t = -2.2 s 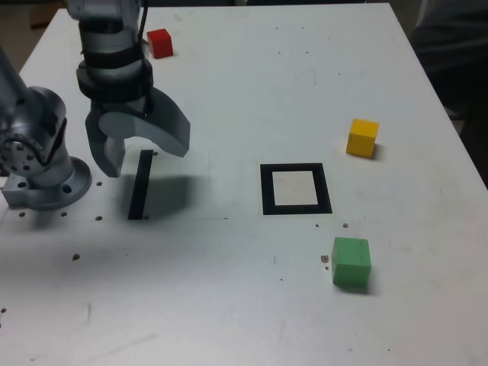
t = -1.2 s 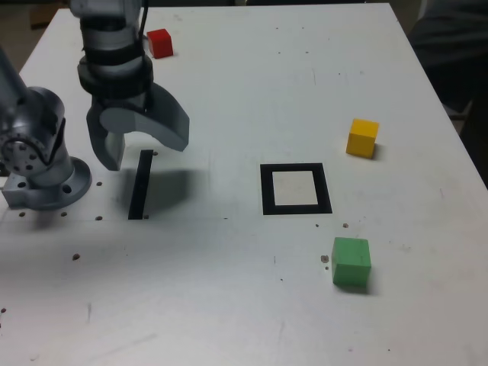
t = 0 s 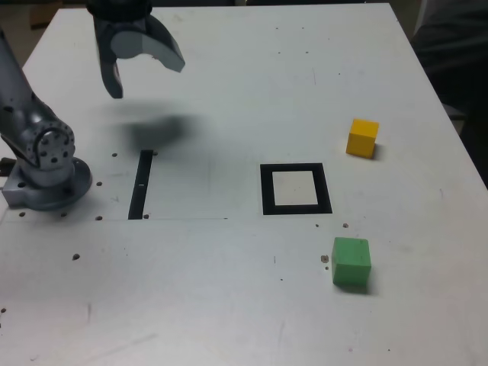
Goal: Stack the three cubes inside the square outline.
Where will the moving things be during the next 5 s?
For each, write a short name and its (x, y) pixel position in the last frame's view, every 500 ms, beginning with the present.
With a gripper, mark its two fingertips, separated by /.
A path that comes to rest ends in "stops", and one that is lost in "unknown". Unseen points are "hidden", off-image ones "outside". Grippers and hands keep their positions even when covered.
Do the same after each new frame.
red cube: hidden hidden hidden (160, 43) (160, 43) (160, 43) (159, 44) (152, 46) (157, 46) (179, 52) (208, 76)
gripper: (182, 88)/(122, 91) (169, 50)/(114, 57) (165, 31)/(114, 37) (173, 28)/(125, 31) (179, 36)/(133, 38) (178, 49)/(137, 49) (163, 51)/(142, 51) (158, 52)/(144, 52) (164, 47)/(148, 47) (190, 58)/(173, 58) (218, 86)/(199, 85)

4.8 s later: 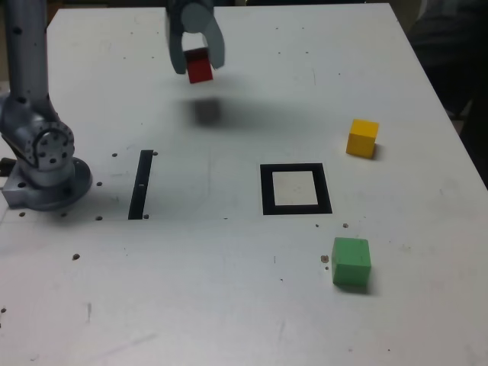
red cube: (198, 66) (222, 92) (248, 121) (265, 144) (281, 165) (290, 178) stops
gripper: (209, 72)/(190, 72) (232, 100)/(212, 99) (256, 131)/(235, 130) (286, 156)/(264, 154) (291, 181)/(269, 177) (332, 191)/(279, 182) (326, 174)/(263, 164) (342, 140)/(277, 129) (367, 127)/(305, 108) (387, 137)/(327, 115) (392, 151)/(339, 130)

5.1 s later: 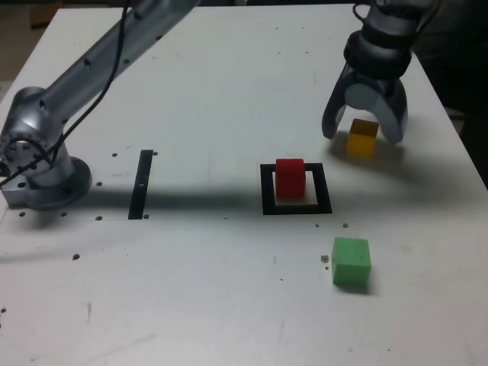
yellow cube: (362, 138) (358, 136) (350, 135) (344, 117) (303, 103) (282, 133) (292, 149) (294, 156) stops
gripper: (389, 155)/(340, 134) (357, 148)/(340, 140) (357, 148)/(340, 141) (352, 131)/(334, 124) (310, 118)/(290, 112) (289, 146)/(269, 143) (298, 161)/(278, 158) (319, 172)/(278, 166) (339, 172)/(272, 162) (332, 143)/(262, 134) (344, 138)/(266, 123)

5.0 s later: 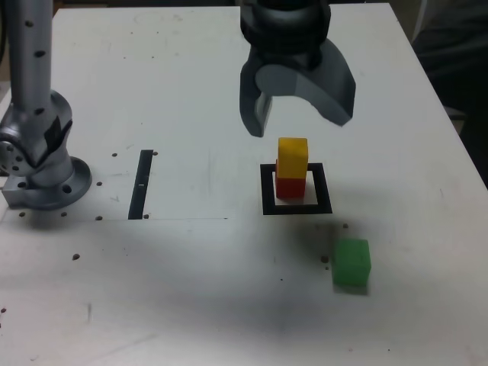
green cube: (352, 262) (352, 262) (352, 262) (352, 262) (352, 262) (348, 261) (335, 246) (307, 181) (284, 134) (286, 125) (292, 130)
gripper: (344, 138)/(266, 123) (375, 195)/(290, 179) (375, 248)/(296, 230) (374, 271)/(305, 253) (345, 275)/(318, 267) (344, 272)/(323, 266) (339, 259)/(318, 253) (315, 193)/(292, 188) (291, 143)/(270, 139) (290, 131)/(270, 128) (299, 141)/(278, 137)

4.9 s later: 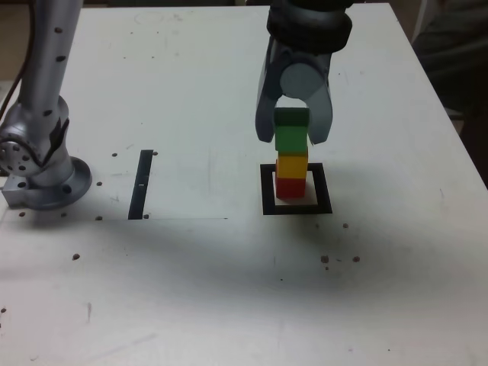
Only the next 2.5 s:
gripper: (297, 141)/(277, 137) (327, 147)/(278, 137) (346, 148)/(276, 134) (311, 110)/(238, 101) (229, 122)/(157, 114) (185, 167)/(117, 157)

